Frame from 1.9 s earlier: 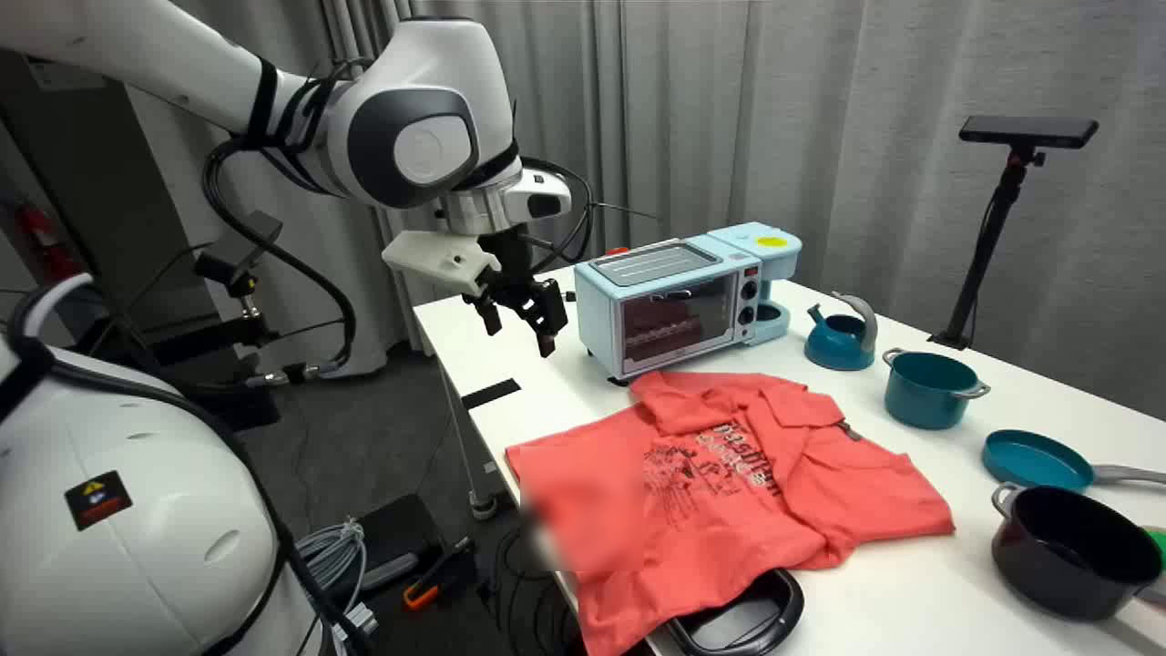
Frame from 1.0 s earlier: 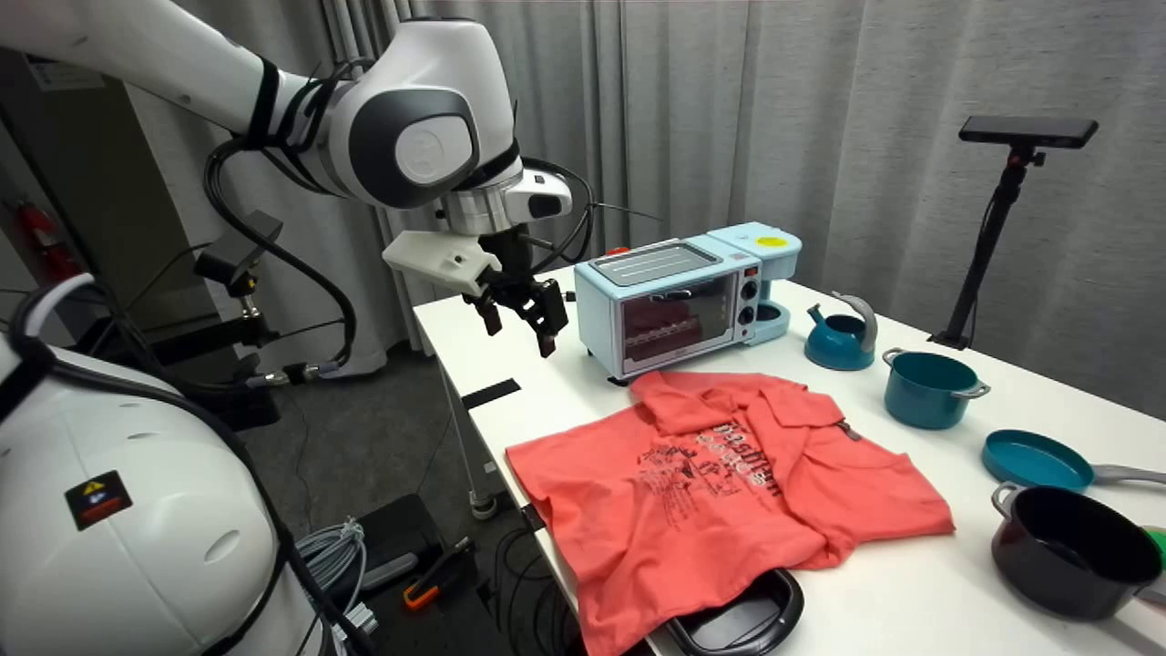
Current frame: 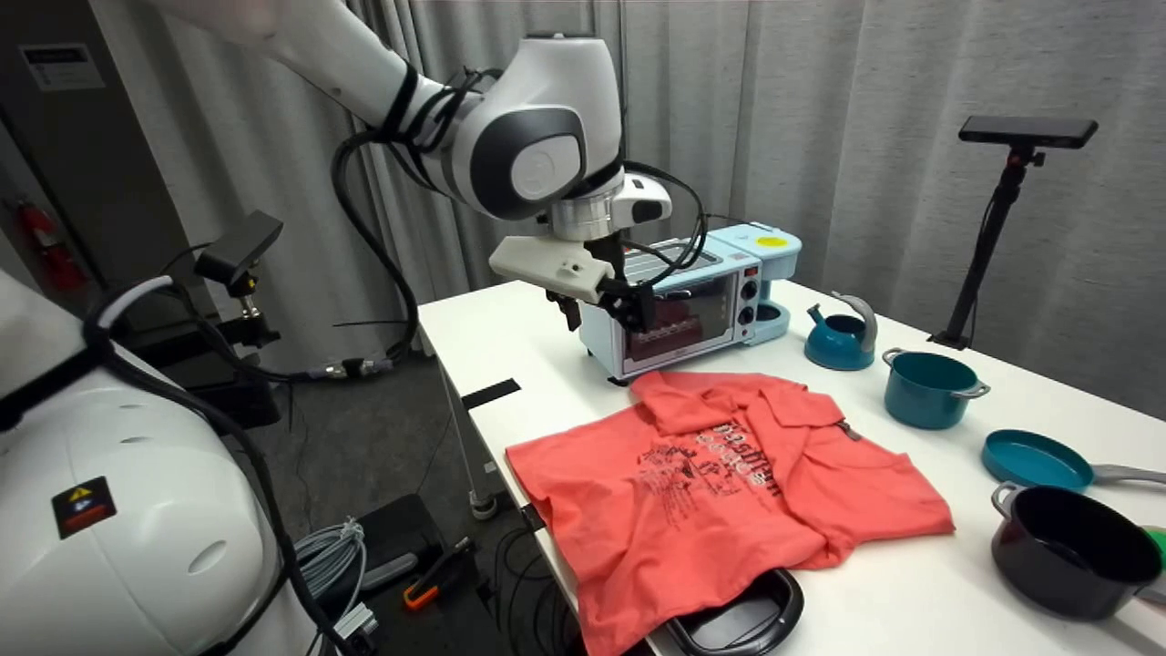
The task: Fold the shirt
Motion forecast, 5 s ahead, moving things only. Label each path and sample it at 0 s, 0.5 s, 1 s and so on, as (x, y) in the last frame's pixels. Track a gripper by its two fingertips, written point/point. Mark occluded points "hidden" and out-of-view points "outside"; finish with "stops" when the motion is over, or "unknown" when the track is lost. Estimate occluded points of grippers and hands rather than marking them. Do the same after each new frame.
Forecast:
gripper: (631, 346)/(577, 327) (670, 359)/(615, 347) (682, 355)/(626, 345) (684, 368)/(627, 362) (692, 386)/(638, 387) (705, 392)/(655, 398) (692, 400)/(669, 402) (679, 393)/(676, 393) (662, 372)/(660, 373) (690, 381)/(671, 382) (695, 396)/(677, 394)

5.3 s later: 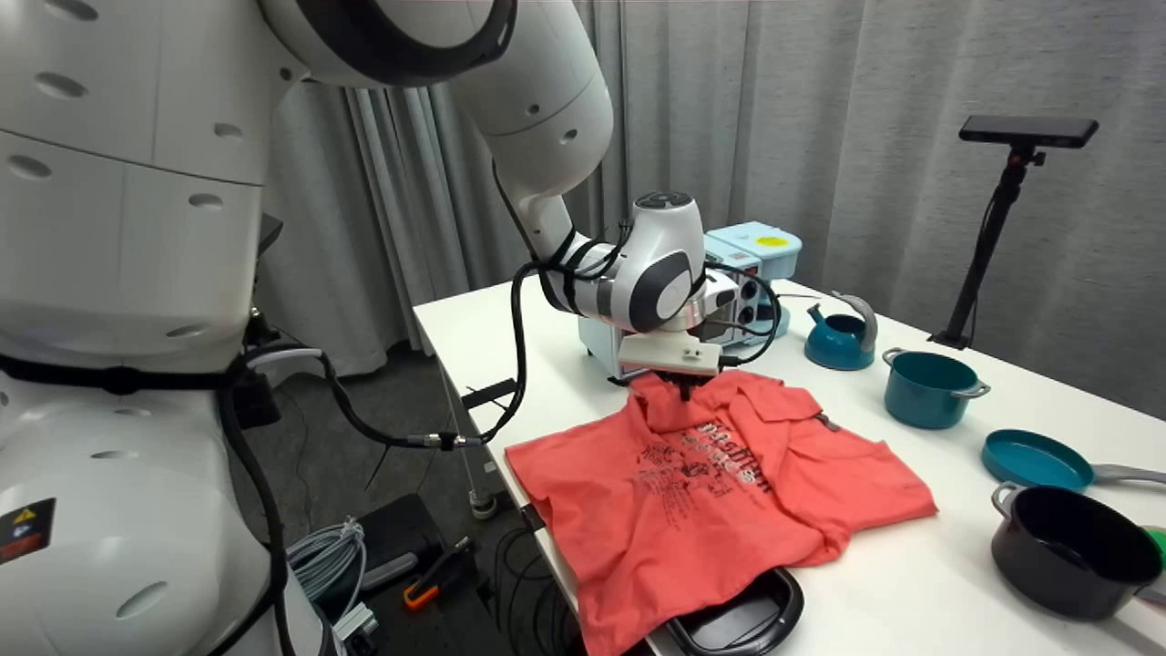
gripper: (686, 396)/(686, 396) (692, 395)/(666, 391) (688, 397)/(654, 392) (674, 401)/(670, 400) (699, 385)/(697, 385) (761, 367)/(759, 367) (829, 394)/(826, 394) (843, 412)/(814, 403) (808, 389)/(751, 372) (704, 384)/(654, 367) (655, 399)/(605, 383)

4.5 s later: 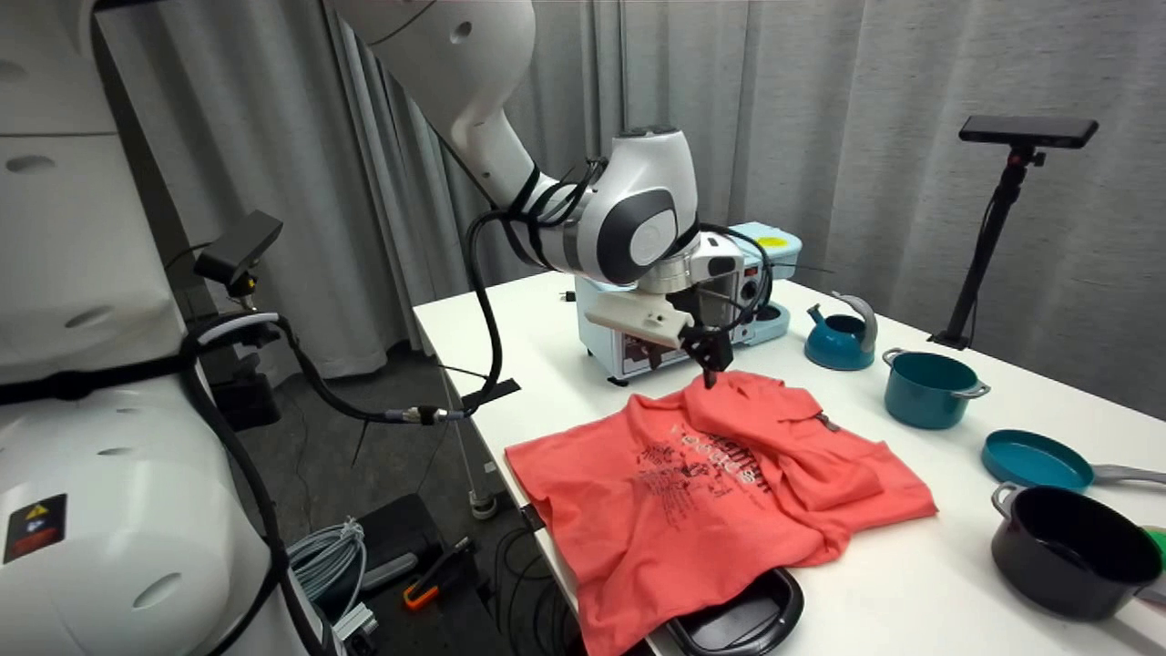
gripper: (709, 383)/(659, 366) (658, 398)/(608, 382) (614, 415)/(565, 397) (580, 431)/(530, 413) (575, 452)/(525, 437) (564, 446)/(514, 434) (551, 438)/(502, 428) (540, 442)/(501, 436) (530, 443)/(519, 442) (533, 439)/(533, 439) (573, 410)/(572, 410)

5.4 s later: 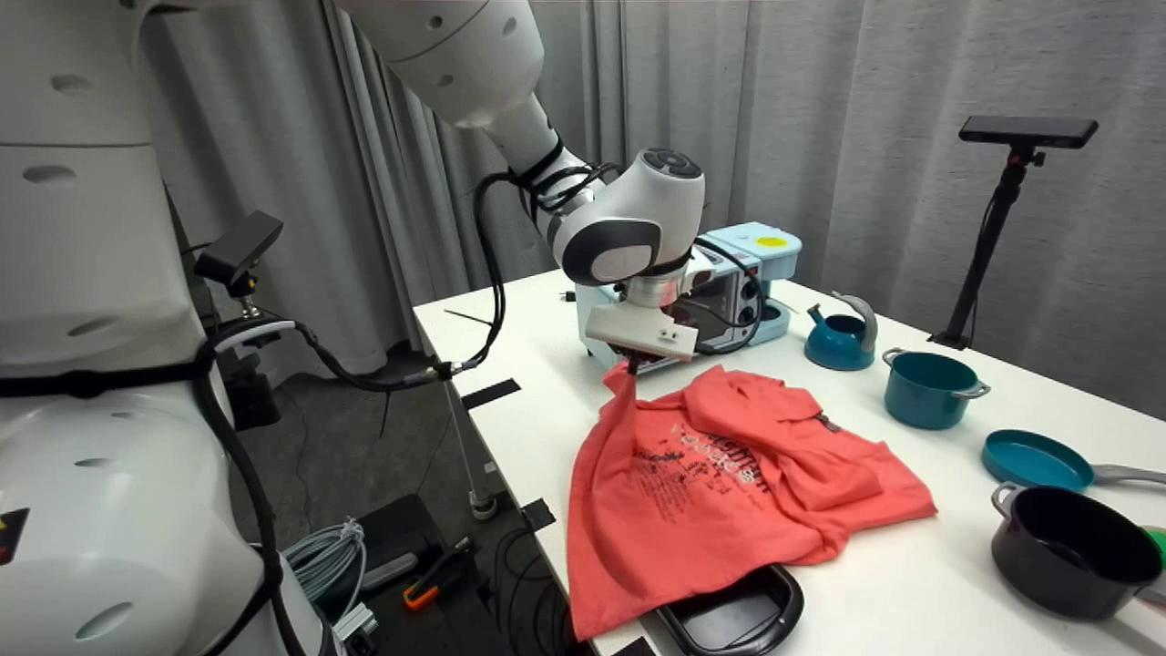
coral red printed shirt: (723, 483) (743, 471) (754, 469) stops
gripper: (632, 370)/(632, 370) (706, 345)/(705, 345) (762, 346)/(762, 346) (790, 336)/(762, 339) (792, 339)/(737, 341) (743, 350)/(689, 344) (676, 382)/(626, 370) (651, 426)/(602, 409) (651, 463)/(602, 440) (654, 474)/(605, 450) (649, 489)/(602, 463)

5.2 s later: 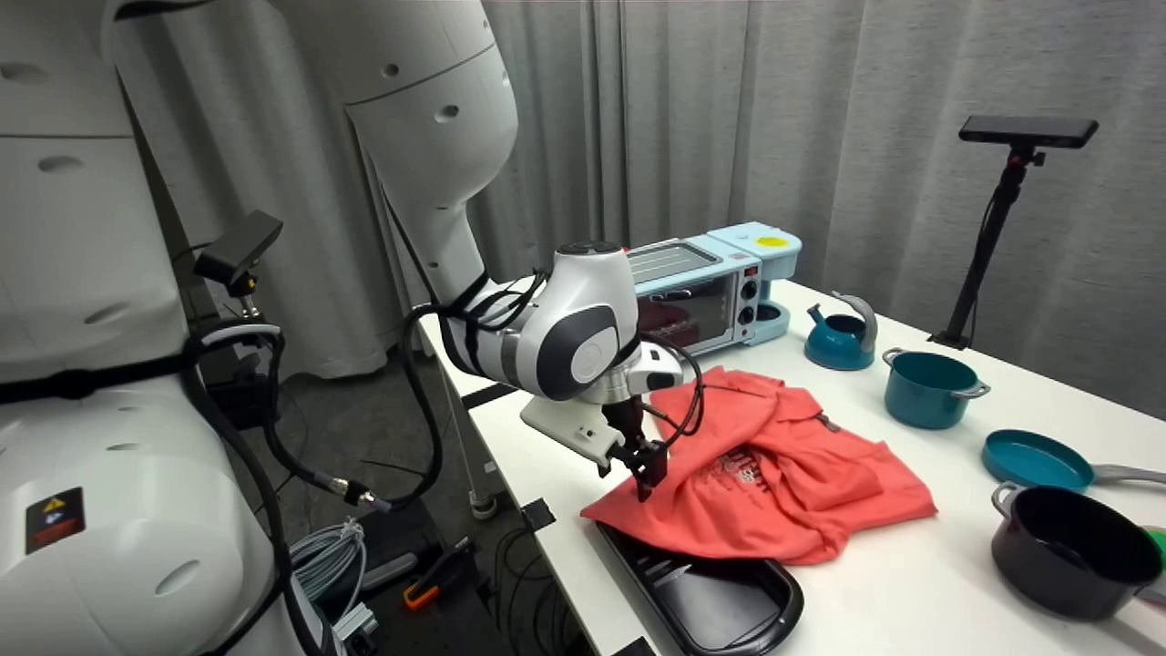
coral red printed shirt: (758, 472) (761, 469) (765, 467) (780, 463) (788, 458) stops
gripper: (643, 493)/(605, 471) (635, 489)/(622, 481) (640, 469)/(639, 468) (678, 427)/(677, 427) (759, 407)/(758, 407) (844, 389)/(842, 388) (883, 389)/(864, 381) (901, 374)/(850, 354) (870, 339)/(815, 317) (833, 312)/(776, 294) (796, 290)/(741, 275)

